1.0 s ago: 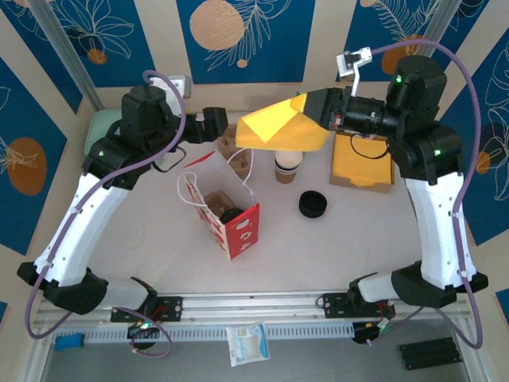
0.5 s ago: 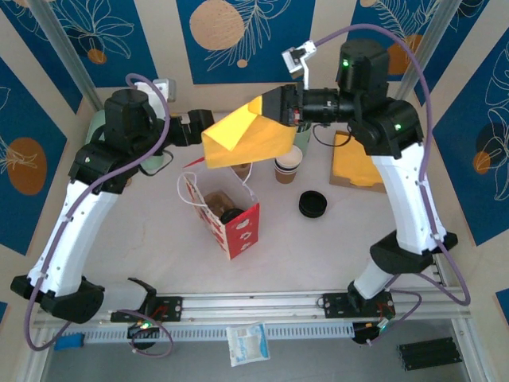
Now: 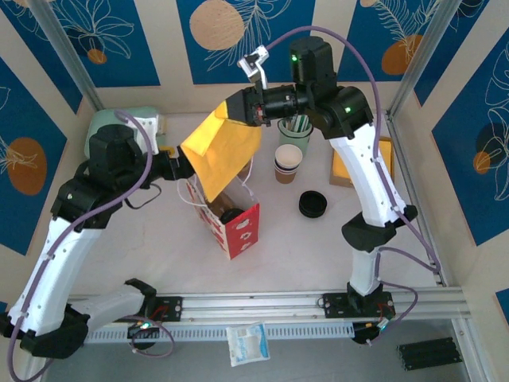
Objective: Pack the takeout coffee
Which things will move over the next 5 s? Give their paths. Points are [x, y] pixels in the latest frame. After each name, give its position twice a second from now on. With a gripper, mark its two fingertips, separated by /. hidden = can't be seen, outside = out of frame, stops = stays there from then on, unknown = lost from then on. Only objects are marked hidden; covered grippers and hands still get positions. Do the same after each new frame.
yellow napkin: [220, 151] [212, 158] [200, 156] [207, 165] [207, 165] [209, 166] [211, 167] [217, 174] [216, 172] [216, 189] [216, 197]
robot's left gripper: [174, 149]/[202, 149] [175, 161]/[201, 160] [173, 162]/[199, 161] [175, 166]/[201, 165] [180, 172]/[205, 170] [183, 177]/[209, 176] [189, 179]/[214, 177] [193, 184]/[218, 182] [189, 184]/[214, 183] [184, 176]/[209, 175] [178, 171]/[205, 170]
robot's right gripper: [216, 114]/[216, 114] [199, 127]/[199, 127] [191, 129]/[191, 129] [190, 139]/[190, 139] [193, 143]/[193, 143] [201, 142]/[201, 142] [201, 142]/[201, 143] [202, 150]/[203, 151] [207, 158]/[209, 158] [207, 162]/[212, 164] [208, 162]/[215, 163]

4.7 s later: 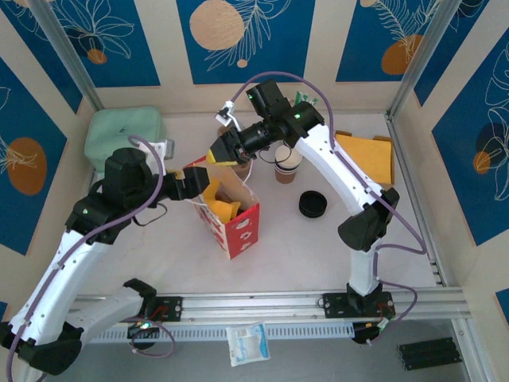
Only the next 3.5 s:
robot's left gripper: [182, 174]/[208, 173] [173, 170]/[200, 168] [149, 165]/[181, 164] [121, 160]/[160, 158] [122, 171]/[158, 170] [138, 187]/[168, 187] [148, 184]/[176, 185] [152, 180]/[179, 182]
robot's right gripper: [208, 163]/[213, 164] [207, 163]/[215, 164] [225, 161]/[237, 159] [271, 161]/[294, 157] [329, 165]/[355, 175] [336, 177]/[362, 183] [330, 180]/[356, 183] [324, 178]/[350, 178]

